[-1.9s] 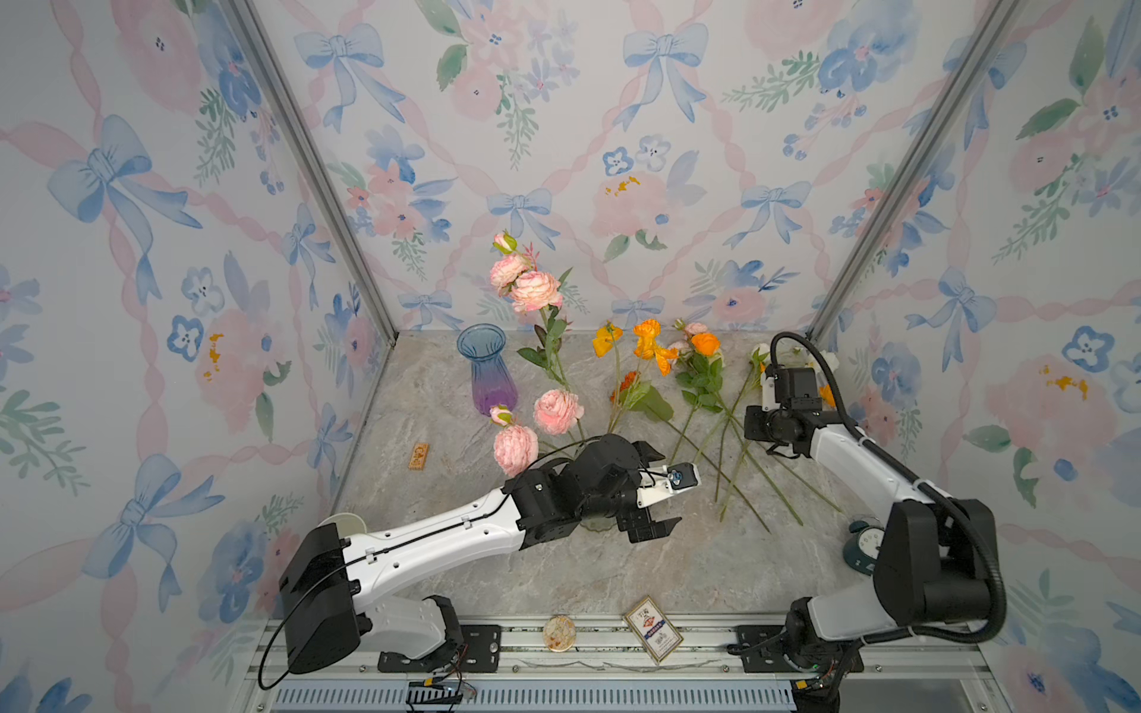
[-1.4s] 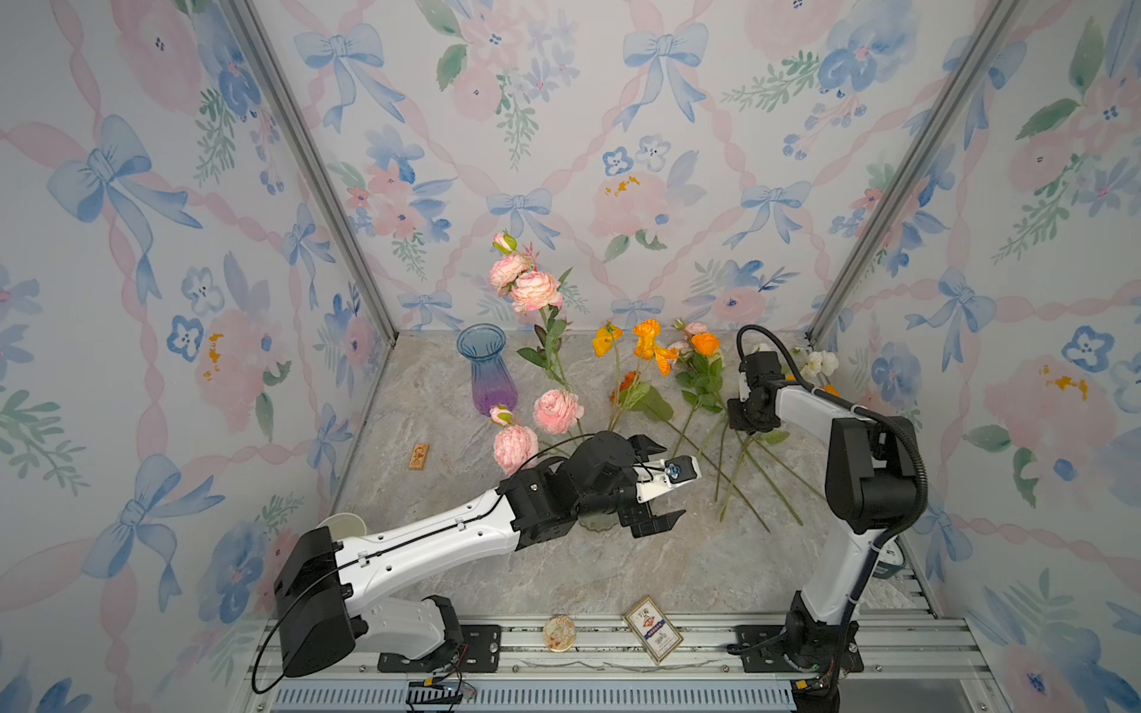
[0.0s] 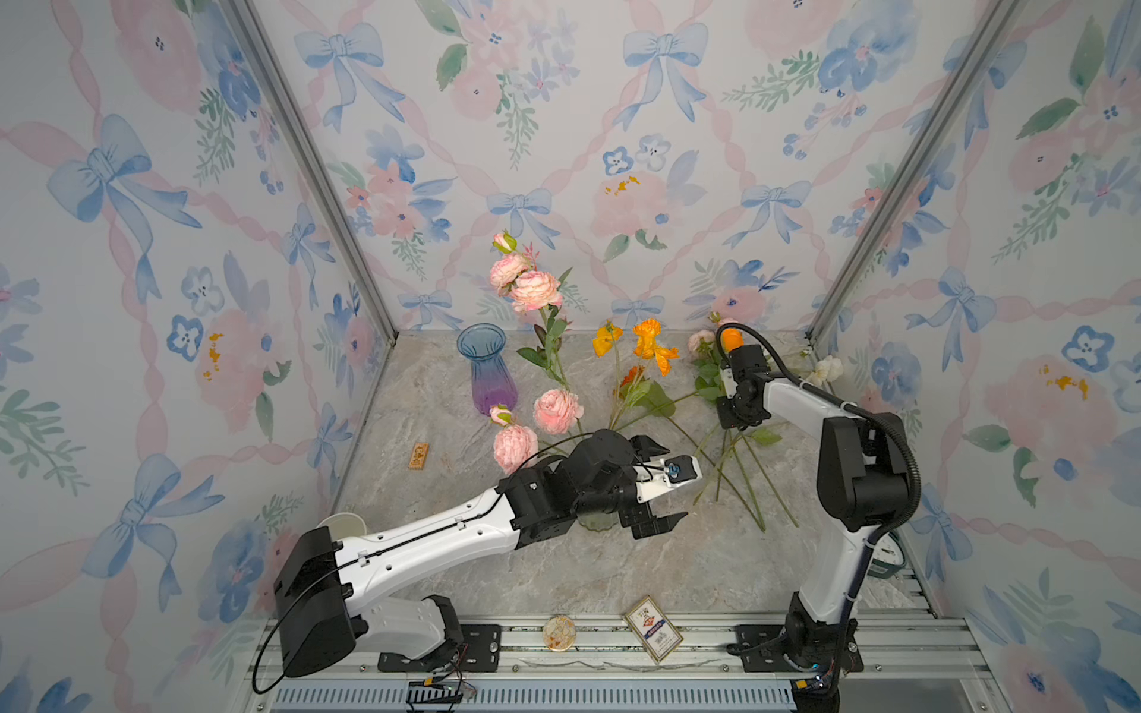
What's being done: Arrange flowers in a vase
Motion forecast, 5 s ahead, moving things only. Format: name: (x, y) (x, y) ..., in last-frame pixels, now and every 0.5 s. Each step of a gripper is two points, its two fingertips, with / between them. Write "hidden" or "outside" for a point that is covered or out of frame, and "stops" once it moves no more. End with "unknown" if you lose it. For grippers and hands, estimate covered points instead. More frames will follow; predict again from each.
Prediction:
pink rose spray with bud: (736, 390) (743, 365) (781, 303) (825, 258) (843, 240) (819, 261) (795, 282) (768, 302) (735, 321) (731, 356) (736, 351)
orange rose with leaves: (718, 378) (710, 374) (699, 401) stops
robot's left gripper: (667, 453)/(684, 512) (666, 450)/(683, 510) (664, 447)/(682, 507) (646, 433)/(666, 496) (604, 432)/(633, 496) (587, 445)/(616, 504) stops
robot's right gripper: (731, 418)/(733, 417) (765, 391)/(766, 389) (785, 367)/(788, 367) (743, 369)/(745, 369) (735, 346)/(736, 346) (708, 362)/(710, 360) (666, 385)/(668, 383) (648, 393)/(649, 392) (633, 405)/(636, 403) (626, 422)/(635, 417) (617, 427)/(651, 413)

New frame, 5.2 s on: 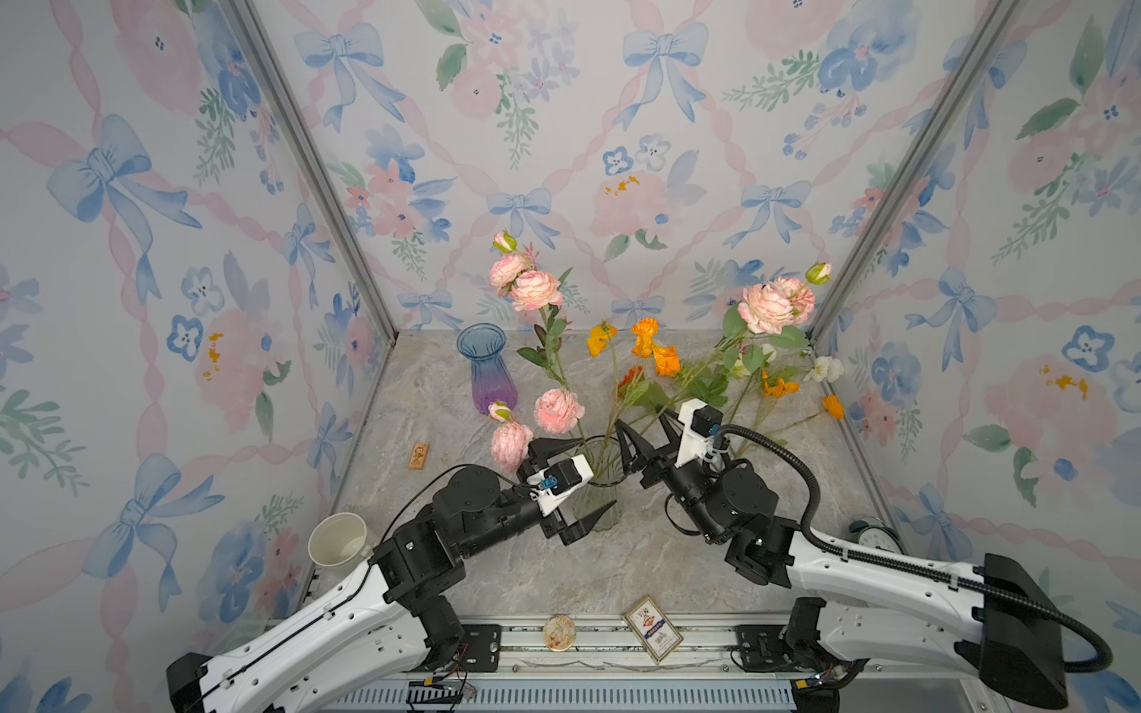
pink rose spray with bud: (738, 349) (741, 365) (746, 379) stops
orange poppy spray: (776, 419) (776, 419) (776, 419) (776, 419) (776, 419) (776, 419) (776, 419) (776, 419) (776, 419) (780, 414) (814, 384)
robot's left gripper: (582, 441)/(613, 499) (581, 441)/(612, 499) (581, 441)/(612, 499) (613, 439)/(638, 498) (641, 422)/(662, 484) (646, 446)/(664, 510) stops
robot's right gripper: (617, 422)/(656, 408) (607, 442)/(652, 422) (622, 456)/(666, 433) (670, 483)/(711, 463) (706, 500)/(735, 496) (743, 491)/(767, 504) (745, 456)/(759, 467) (740, 445)/(751, 454) (738, 445)/(746, 451) (743, 448)/(744, 450) (773, 422)/(774, 422)

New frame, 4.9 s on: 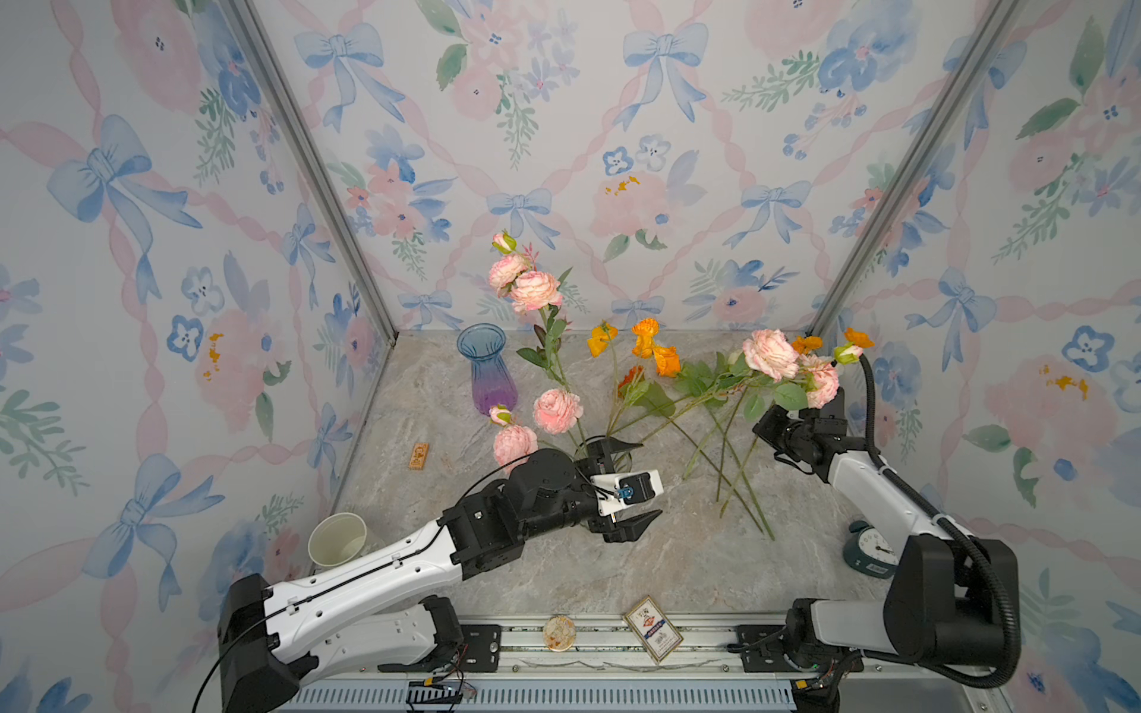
orange poppy spray: (797, 392) (881, 353) (959, 328) (966, 282) (841, 241) (699, 246) (659, 295) (635, 336) (636, 386) (645, 445) (659, 446)
robot's left gripper: (641, 447)/(658, 509) (638, 444)/(656, 507) (633, 442)/(653, 506) (591, 461)/(616, 525) (577, 469)/(605, 531) stops
robot's right gripper: (761, 425)/(762, 425) (828, 397)/(830, 398) (885, 385)/(887, 386) (860, 364)/(863, 364) (761, 341)/(762, 340) (646, 345)/(647, 344) (602, 372)/(604, 370) (598, 403)/(600, 401) (590, 432)/(594, 429) (591, 452)/(601, 445) (585, 462)/(609, 447)

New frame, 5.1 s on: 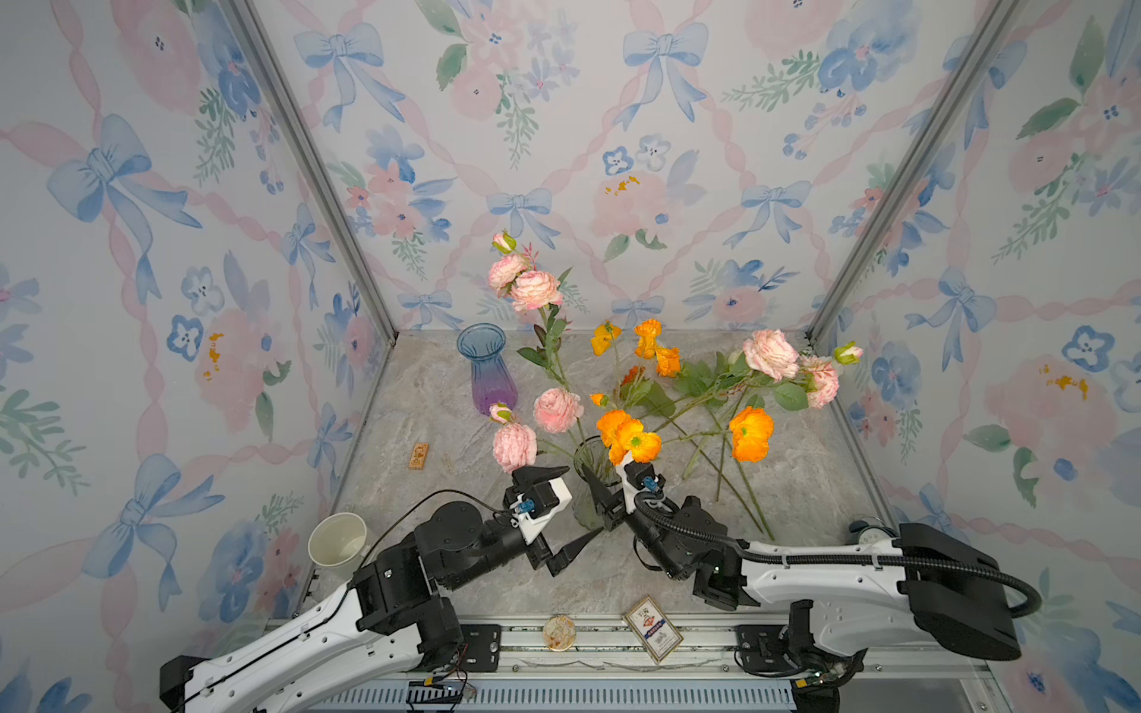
orange poppy spray: (661, 446) (674, 428) (677, 446) (680, 460) (686, 463) stops
robot's left gripper: (569, 470)/(601, 527) (569, 470)/(601, 527) (571, 472)/(602, 530) (570, 471)/(601, 529) (570, 470)/(601, 528) (569, 469)/(600, 527) (571, 478)/(607, 526) (563, 491)/(601, 531) (570, 480)/(607, 520) (585, 467)/(620, 505) (590, 455)/(626, 491)
robot's right gripper: (583, 466)/(610, 448) (578, 481)/(624, 446) (584, 502)/(627, 463) (593, 517)/(633, 476) (612, 527)/(651, 489) (629, 538)/(668, 503) (659, 537)/(697, 504) (666, 548)/(695, 505) (664, 539)/(692, 497) stops

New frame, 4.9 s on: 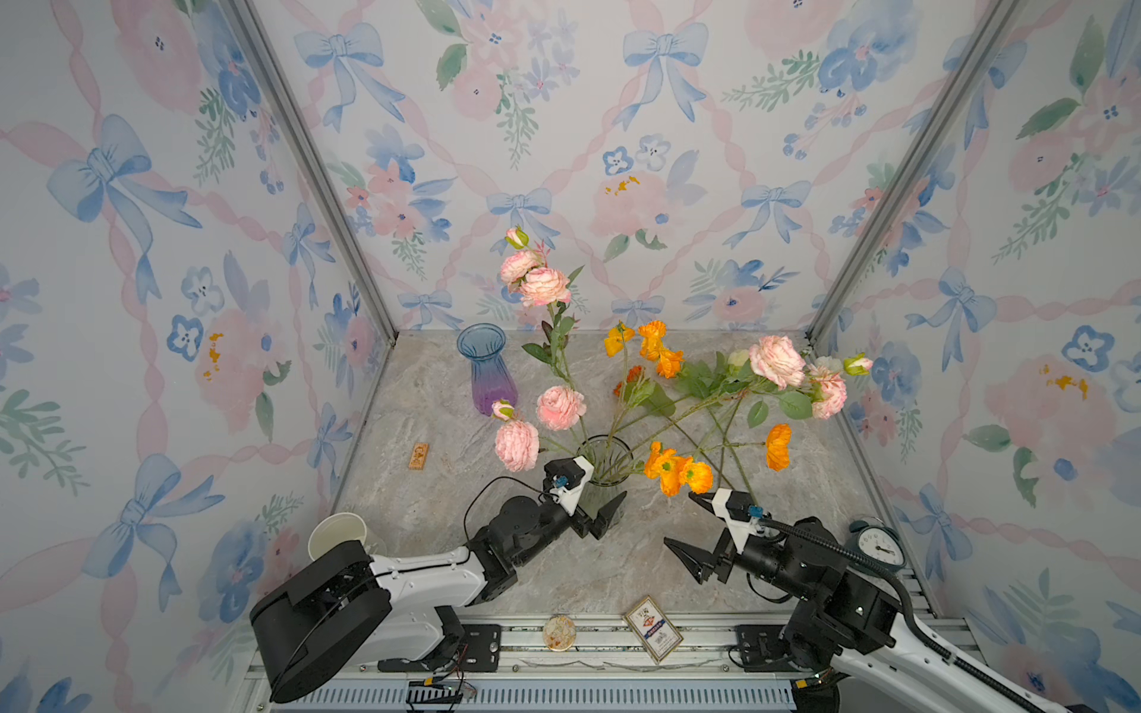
pink rose spray with bud: (754, 392) (757, 393) (771, 395) (771, 324) (727, 278) (690, 254) (688, 253) (679, 245) stops
orange poppy spray: (688, 467) (692, 467) (709, 466) (702, 380) (679, 330) (658, 300) (650, 293) stops
clear glass vase: (603, 481) (605, 481) (613, 480) (611, 402) (602, 368) (593, 352) stops
tall pink rose spray: (547, 314) (550, 314) (569, 309) (575, 230) (559, 210) (536, 212) (516, 224) (509, 231) stops
short pink rose spray: (542, 431) (546, 431) (560, 429) (559, 356) (556, 324) stops
small orange poppy spray: (636, 374) (639, 374) (653, 376) (646, 296) (625, 268) (604, 260) (593, 260) stops
robot's left gripper: (588, 457)/(625, 493) (599, 450)/(633, 483) (609, 456)/(632, 479) (607, 381)/(631, 401) (589, 332)/(613, 344) (585, 328)/(609, 338) (572, 316)/(611, 330) (567, 330)/(606, 344) (548, 356)/(592, 370) (480, 387)/(528, 391) (465, 372)/(512, 372)
robot's right gripper: (664, 539)/(688, 496) (662, 541)/(685, 498) (658, 536)/(682, 494) (656, 476)/(685, 445) (646, 435)/(674, 411) (648, 430)/(674, 406) (647, 431)/(673, 407) (653, 431)/(678, 406) (636, 444)/(666, 417) (625, 450)/(656, 423) (608, 453)/(639, 425)

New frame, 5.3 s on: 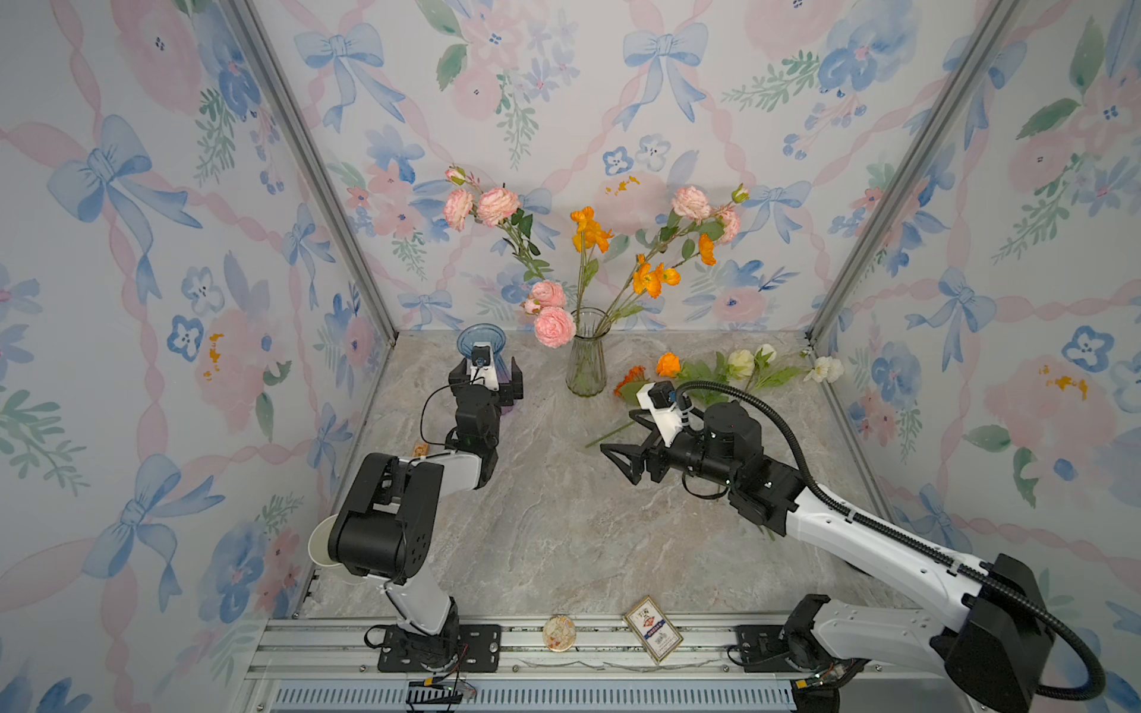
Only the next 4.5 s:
blue and purple vase: (488, 371) (488, 371) (492, 372) (514, 399) (547, 444) (583, 465) (613, 480) stops
robot's left gripper: (467, 360)/(512, 360) (472, 351)/(514, 353) (480, 345)/(508, 346) (485, 367)/(515, 371) (538, 414)/(568, 427) (595, 446)/(620, 468) (613, 449)/(638, 473) (616, 444)/(643, 469) (610, 438)/(646, 473) (595, 447)/(630, 486)
robot's right gripper: (602, 446)/(630, 414) (600, 433)/(624, 405) (599, 431)/(621, 406) (613, 438)/(641, 411) (655, 461)/(693, 448) (679, 463)/(720, 458) (681, 466)/(722, 460) (684, 465)/(725, 459) (686, 463)/(727, 459) (724, 436)/(767, 447)

